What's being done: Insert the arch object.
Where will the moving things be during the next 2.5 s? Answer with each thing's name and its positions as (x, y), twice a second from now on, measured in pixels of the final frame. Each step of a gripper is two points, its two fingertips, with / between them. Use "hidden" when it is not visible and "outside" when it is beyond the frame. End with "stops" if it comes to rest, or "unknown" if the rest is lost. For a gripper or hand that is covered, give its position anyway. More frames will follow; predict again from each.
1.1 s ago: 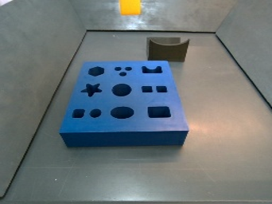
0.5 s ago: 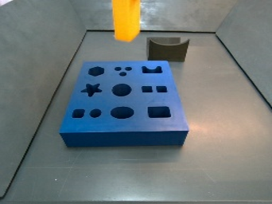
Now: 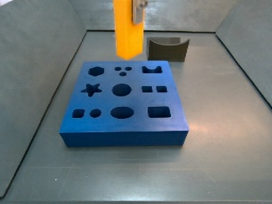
orange arch block: (129, 28) (139, 33) (147, 41) (154, 49) (154, 56) (151, 64)
gripper: (140, 24)/(125, 19) (146, 31)/(136, 25) (154, 33)/(149, 27) (157, 52)/(155, 44) (153, 55)/(152, 47) (151, 68)/(150, 60)

